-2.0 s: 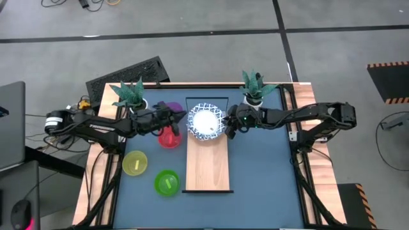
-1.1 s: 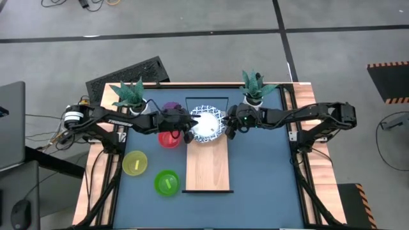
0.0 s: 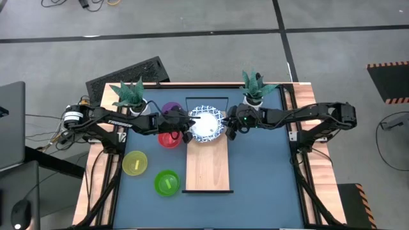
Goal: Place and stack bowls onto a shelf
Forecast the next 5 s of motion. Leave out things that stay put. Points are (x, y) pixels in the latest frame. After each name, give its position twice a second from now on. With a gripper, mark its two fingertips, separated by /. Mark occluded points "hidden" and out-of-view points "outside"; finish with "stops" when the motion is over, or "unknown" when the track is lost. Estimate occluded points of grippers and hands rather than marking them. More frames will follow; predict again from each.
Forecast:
robot's left gripper: (195, 123)/(195, 123) (194, 123)/(194, 123) (199, 120)/(199, 120) (183, 114)/(184, 117) (154, 130)/(155, 135) (152, 131)/(154, 136) (150, 140)/(153, 144) (149, 140)/(151, 144) (149, 137)/(152, 142) stops
robot's right gripper: (222, 123)/(224, 120) (222, 123)/(224, 120) (219, 120)/(221, 117) (220, 118)/(222, 112) (203, 118)/(205, 110) (176, 132)/(177, 124) (166, 143)/(164, 135) (171, 154)/(170, 147) (173, 151)/(172, 144) (177, 152)/(175, 146) (172, 146)/(171, 140)

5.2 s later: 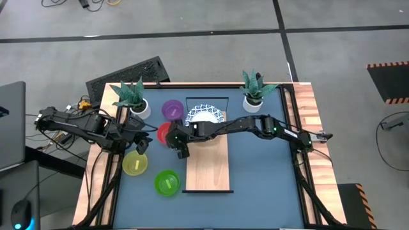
red plastic bowl: (169, 134) (169, 134) (171, 132) (167, 128) (181, 116) (211, 120) (233, 141) (221, 157) (213, 162) stops
robot's left gripper: (149, 135)/(152, 140) (149, 134)/(152, 139) (149, 134)/(152, 139) (149, 134)/(152, 139) (149, 134)/(152, 139) (149, 130)/(153, 134) (151, 126)/(154, 131) (151, 125)/(154, 130) (151, 124)/(154, 129) (153, 124)/(156, 130) (163, 124)/(166, 133)
robot's right gripper: (172, 143)/(171, 137) (175, 145)/(173, 139) (176, 144)/(175, 140) (174, 142)/(173, 141) (177, 129)/(177, 129) (224, 115)/(224, 115) (239, 159)/(239, 159) (228, 170)/(228, 169) (219, 174)/(218, 173) (220, 176)/(217, 172) (221, 177)/(216, 170)

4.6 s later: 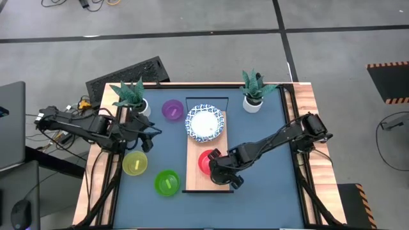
purple plastic bowl: (173, 110) (173, 110) (173, 110) (171, 110) (166, 110) (166, 111) (164, 128) (165, 142) (170, 147) (174, 151) (175, 153)
robot's left gripper: (156, 125)/(160, 132) (168, 125)/(170, 135) (170, 116)/(171, 125) (170, 121)/(170, 125) (170, 122)/(170, 122) (170, 122)/(170, 122) (161, 141)/(161, 141) (155, 150)/(155, 150) (160, 154)/(160, 154) (164, 159)/(164, 159) (165, 159)/(165, 159)
robot's right gripper: (220, 176)/(217, 172) (221, 179)/(217, 171) (221, 181)/(218, 173) (221, 182)/(218, 174) (219, 180)/(215, 173) (216, 166)/(213, 159) (200, 141)/(197, 134) (184, 134)/(178, 125) (189, 141)/(181, 130) (189, 148)/(181, 140) (189, 151)/(181, 143)

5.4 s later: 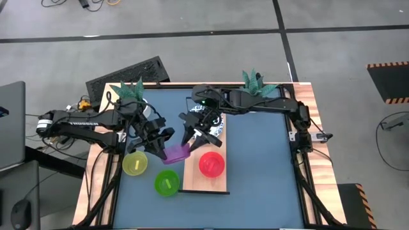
purple plastic bowl: (176, 153) (176, 155) (182, 153) (196, 147) (223, 139) (237, 140) (232, 152) (219, 158) (215, 161) (212, 162) (212, 163)
robot's left gripper: (165, 158)/(165, 158) (168, 156)/(168, 156) (171, 155)/(166, 157) (172, 149)/(167, 151) (171, 148)/(166, 150) (179, 140)/(173, 143) (184, 132)/(181, 136) stops
robot's right gripper: (188, 153)/(182, 147) (187, 152)/(187, 151) (188, 152)/(188, 152) (200, 157)/(200, 157) (229, 156)/(229, 156) (252, 153)/(252, 153) (240, 163)/(240, 163) (230, 165)/(230, 165) (226, 166)/(226, 166) (223, 166)/(222, 166) (226, 167)/(226, 167)

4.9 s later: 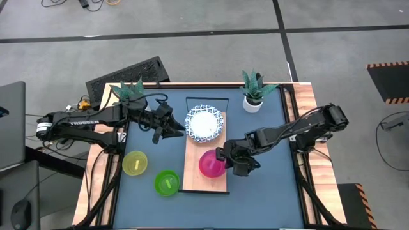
yellow plastic bowl: (135, 163) (135, 163) (135, 163) (135, 163) (135, 163) (135, 163) (135, 163) (135, 163) (137, 163) (151, 165) (150, 151)
robot's left gripper: (185, 130)/(183, 134) (185, 130)/(184, 134) (185, 130)/(184, 134) (177, 142)/(177, 145) (153, 154)/(155, 159) (144, 155)/(147, 159) (141, 162)/(146, 165) (143, 170)/(148, 173) (145, 171)/(145, 172) (154, 175)/(154, 175) (154, 147)/(154, 147)
robot's right gripper: (225, 168)/(225, 168) (226, 167)/(225, 167) (224, 164)/(221, 163) (223, 165)/(216, 160) (226, 168)/(221, 161) (226, 168)/(222, 161) (226, 168)/(222, 161) (227, 168)/(223, 161) (228, 168)/(224, 161) (228, 165)/(224, 158) (211, 142)/(208, 134)

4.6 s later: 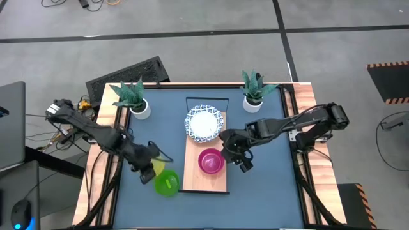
yellow plastic bowl: (153, 165) (149, 147) (148, 134) (155, 138) (146, 136) (156, 133) (156, 134) (161, 135) (165, 135) (167, 134) (167, 127)
robot's left gripper: (155, 173)/(155, 173) (146, 144)/(146, 144) (125, 150)/(125, 150) (143, 149)/(143, 149) (124, 146)/(124, 146) (133, 142)/(133, 142) (134, 143)/(134, 143) (139, 143)/(139, 143) (143, 143)/(143, 143) (152, 143)/(143, 149) (156, 138)/(144, 146)
robot's right gripper: (226, 162)/(222, 156) (206, 137)/(202, 128) (198, 121)/(190, 113) (192, 125)/(182, 120) (195, 128)/(185, 122) (187, 128)/(177, 123) (190, 133)/(179, 127) (189, 139)/(180, 135) (186, 140)/(185, 140) (185, 139)/(184, 138) (187, 132)/(186, 132)

